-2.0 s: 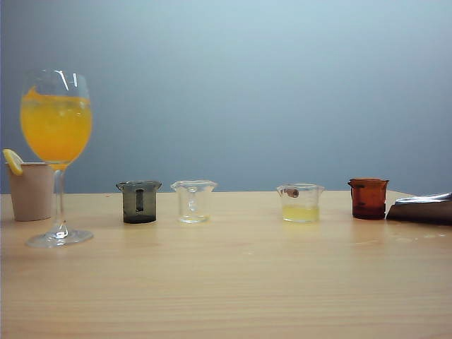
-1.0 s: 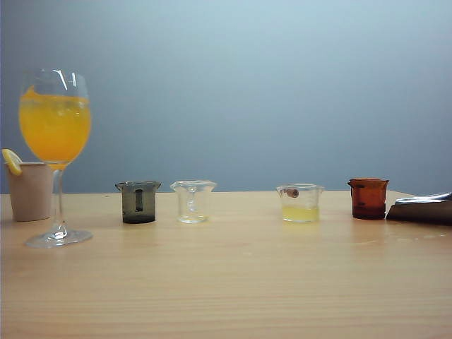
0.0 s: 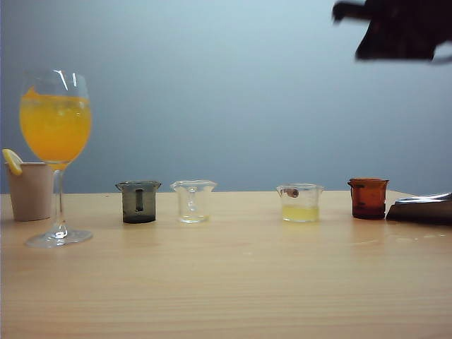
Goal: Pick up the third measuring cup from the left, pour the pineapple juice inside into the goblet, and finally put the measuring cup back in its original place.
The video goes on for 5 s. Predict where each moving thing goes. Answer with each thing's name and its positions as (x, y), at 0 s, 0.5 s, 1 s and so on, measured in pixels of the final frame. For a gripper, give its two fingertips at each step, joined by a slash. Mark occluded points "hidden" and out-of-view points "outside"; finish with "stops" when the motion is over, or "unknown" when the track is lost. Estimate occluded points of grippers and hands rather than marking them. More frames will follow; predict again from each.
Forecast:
clear measuring cup with wooden handle: (300, 203) (300, 203) (300, 203) (300, 203) (300, 203) (300, 200) (290, 134) (207, 37) (140, 39) (114, 43) (102, 47)
robot's right gripper: (357, 53)/(359, 54) (330, 140)/(332, 140) (289, 191)/(345, 193) (273, 209)/(322, 210) (277, 204)/(322, 207) (281, 204)/(310, 206) (270, 139)/(298, 144) (184, 37)/(211, 46) (111, 35)/(141, 44) (81, 57)/(112, 58) (75, 55)/(106, 52)

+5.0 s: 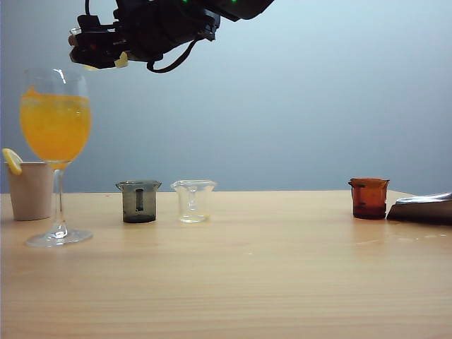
clear measuring cup with wooden handle: (102, 47) (89, 46) (82, 42) (80, 40) (80, 38) (80, 39) (80, 41) (71, 42) (64, 43) (80, 39) (155, 22)
robot's right gripper: (75, 54)/(105, 52) (67, 61)/(93, 47) (70, 65)/(90, 43) (68, 66)/(83, 39) (68, 61)/(81, 32) (71, 61)/(81, 29) (75, 63)/(77, 26) (66, 63)/(61, 22) (57, 61)/(50, 19) (60, 60)/(58, 20) (135, 36)/(157, 21)

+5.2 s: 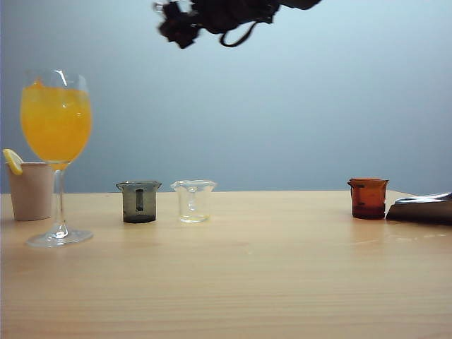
clear measuring cup with wooden handle: (184, 16) (227, 50) (260, 107) (272, 167) (274, 194) (266, 200) (260, 202) stops
robot's right gripper: (161, 28)/(185, 18) (210, 59)/(235, 56) (242, 110)/(270, 109) (252, 170)/(280, 169) (252, 200)/(280, 197) (243, 198)/(271, 196) (231, 207)/(275, 204) (233, 201)/(275, 200) (232, 208)/(274, 208) (239, 204)/(283, 206) (316, 111)/(318, 111)

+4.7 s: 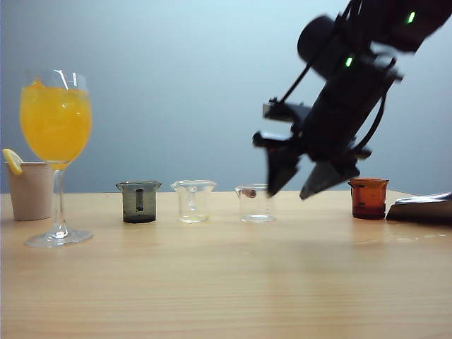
robot's left gripper: outside outside outside (11, 67)/(11, 67) outside outside stops
robot's right gripper: (261, 198)/(303, 200) (348, 49)/(350, 49) (391, 13)/(393, 13) (391, 11)/(393, 12) (391, 12)/(393, 12) (392, 12)/(394, 13) (392, 12)/(394, 13) (400, 14)/(402, 14) outside outside outside

